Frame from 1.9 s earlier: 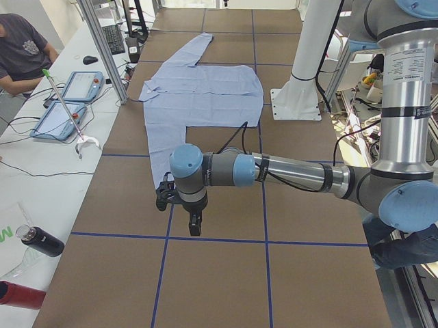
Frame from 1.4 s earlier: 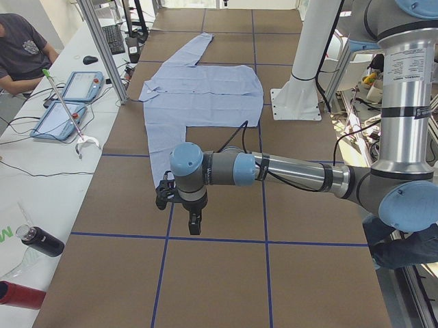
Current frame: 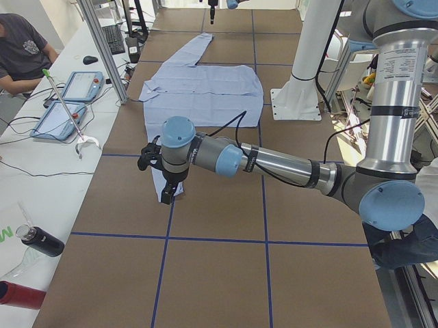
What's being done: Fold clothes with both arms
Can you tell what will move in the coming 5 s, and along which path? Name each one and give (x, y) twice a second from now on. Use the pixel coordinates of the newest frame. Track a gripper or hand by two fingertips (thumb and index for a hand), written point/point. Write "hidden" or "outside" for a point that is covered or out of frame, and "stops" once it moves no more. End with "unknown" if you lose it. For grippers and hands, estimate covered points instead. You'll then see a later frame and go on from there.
robot's right gripper: (213, 25)/(214, 20) (211, 31)/(211, 27) (213, 36)/(213, 31) (214, 37)/(214, 34) (214, 38)/(214, 36) (214, 37)/(214, 37) (209, 32)/(209, 32) (200, 21)/(200, 21) (195, 37)/(195, 37) (189, 57)/(189, 57) (179, 68)/(179, 68)

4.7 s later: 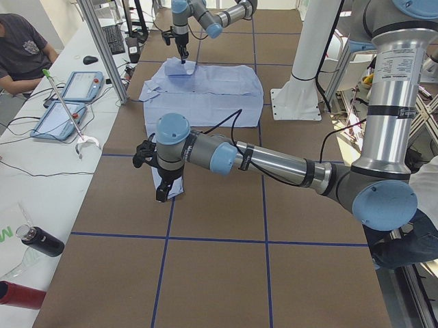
seated person's left-side hand: outside outside outside outside outside outside (2, 34)/(4, 27) (10, 37)/(14, 33) (30, 44)/(37, 43) (50, 51)/(59, 52) (63, 55)/(73, 58)
robot's left gripper: (164, 198)/(175, 177) (164, 201)/(175, 180) (164, 203)/(175, 182) (165, 204)/(175, 183) (164, 206)/(174, 185) (163, 205)/(171, 183) (163, 205)/(171, 182) (163, 205)/(170, 183) (163, 206)/(171, 184) (162, 207)/(169, 185) (157, 209)/(163, 186)
robot's right gripper: (184, 63)/(184, 63) (178, 71)/(178, 70) (183, 81)/(183, 81) (182, 88)/(181, 86) (181, 94)/(177, 85) (182, 95)/(180, 86) (180, 100)/(181, 91) (179, 105)/(180, 96) (181, 108)/(182, 99) (181, 113)/(181, 105) (181, 112)/(181, 104)

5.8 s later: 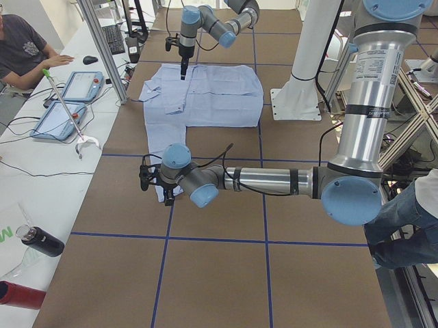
light blue shirt: (194, 107) (194, 107) (194, 107) (194, 107) (194, 107) (194, 106) (195, 105) (196, 103) (198, 100) (199, 97) (200, 95)
seated person's left-side hand: (63, 55)/(74, 58) (63, 55)/(74, 58) (63, 55)/(74, 58) (63, 55)/(74, 58) (63, 55)/(73, 58) (63, 55)/(73, 58) (63, 55)/(73, 58) (62, 56)/(72, 58) (61, 56)/(71, 59) (55, 59)/(64, 62) (52, 62)/(59, 65)
robot's left gripper: (166, 201)/(165, 180) (175, 199)/(172, 181) (174, 197)/(172, 182) (175, 195)/(173, 184) (175, 195)/(174, 186) (174, 191)/(174, 187) (175, 180)/(175, 180) (165, 142)/(165, 142) (161, 95)/(161, 95) (164, 62)/(164, 62) (165, 49)/(165, 49)
robot's right gripper: (183, 81)/(185, 71) (187, 68)/(188, 59) (188, 68)/(188, 59) (188, 69)/(188, 59) (189, 70)/(189, 60) (189, 70)/(189, 60) (189, 69)/(189, 59) (192, 56)/(192, 48) (198, 43)/(198, 35) (200, 36)/(199, 28) (200, 35)/(199, 27)

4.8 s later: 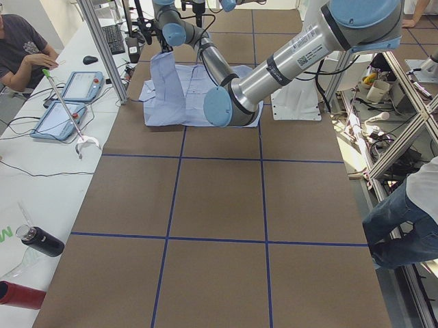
seated person's left-side hand: (51, 61)/(58, 65) (52, 62)/(59, 65) (53, 62)/(61, 66) (53, 63)/(61, 67) (53, 63)/(61, 67) (53, 63)/(62, 66) (55, 61)/(63, 64) (57, 59)/(66, 62) (58, 58)/(67, 60) stops
robot's left gripper: (164, 53)/(164, 53) (169, 49)/(169, 49) (183, 61)/(183, 61) (197, 68)/(197, 68) (204, 63)/(204, 63) (206, 61)/(203, 49) (202, 79)/(198, 65) (203, 92)/(201, 77) (201, 98)/(199, 82) stops
robot's right gripper: (200, 35)/(199, 27) (200, 35)/(199, 27) (200, 36)/(199, 28) (200, 36)/(199, 28) (200, 36)/(199, 28) (200, 36)/(199, 28) (205, 35)/(206, 28) (219, 45)/(221, 39) (232, 57)/(234, 51) (244, 67)/(246, 60) (251, 72)/(252, 64)

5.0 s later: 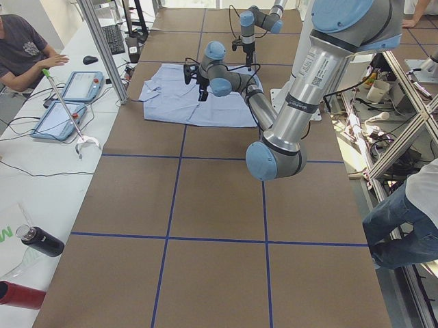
robot's left gripper: (200, 100)/(198, 85) (200, 101)/(198, 85) (200, 101)/(198, 86) (209, 107)/(206, 92) (239, 118)/(235, 105) (251, 126)/(246, 114) (254, 128)/(249, 118) (254, 128)/(250, 120) (253, 125)/(251, 122) (252, 124)/(252, 124) (252, 118)/(252, 118)
robot's right gripper: (250, 71)/(252, 64) (253, 73)/(254, 67) (254, 71)/(254, 71) (252, 69)/(252, 68) (250, 66)/(250, 66) (250, 65)/(250, 65) stops

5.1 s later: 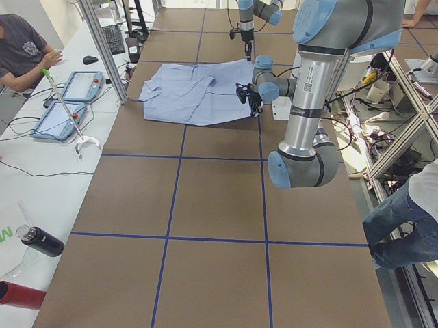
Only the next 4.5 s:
light blue shirt: (201, 93) (214, 95) (225, 97) (221, 99) (216, 101) (210, 102) (206, 101) (203, 100) stops
robot's left gripper: (252, 116)/(252, 116) (264, 108)/(264, 108) (287, 104)/(287, 103) (269, 99)/(269, 99) (232, 104)/(232, 103) (211, 110)/(211, 110) (196, 110)/(196, 109) (186, 115)/(186, 115) (180, 113)/(180, 113) (178, 115)/(178, 115)
robot's right gripper: (250, 62)/(250, 62) (260, 58)/(260, 58) (271, 54)/(271, 54) (255, 56)/(255, 56) (238, 62)/(238, 62) (219, 60)/(219, 60) (204, 56)/(204, 56) (197, 57)/(197, 57) (192, 59)/(192, 59) (189, 60)/(189, 60)

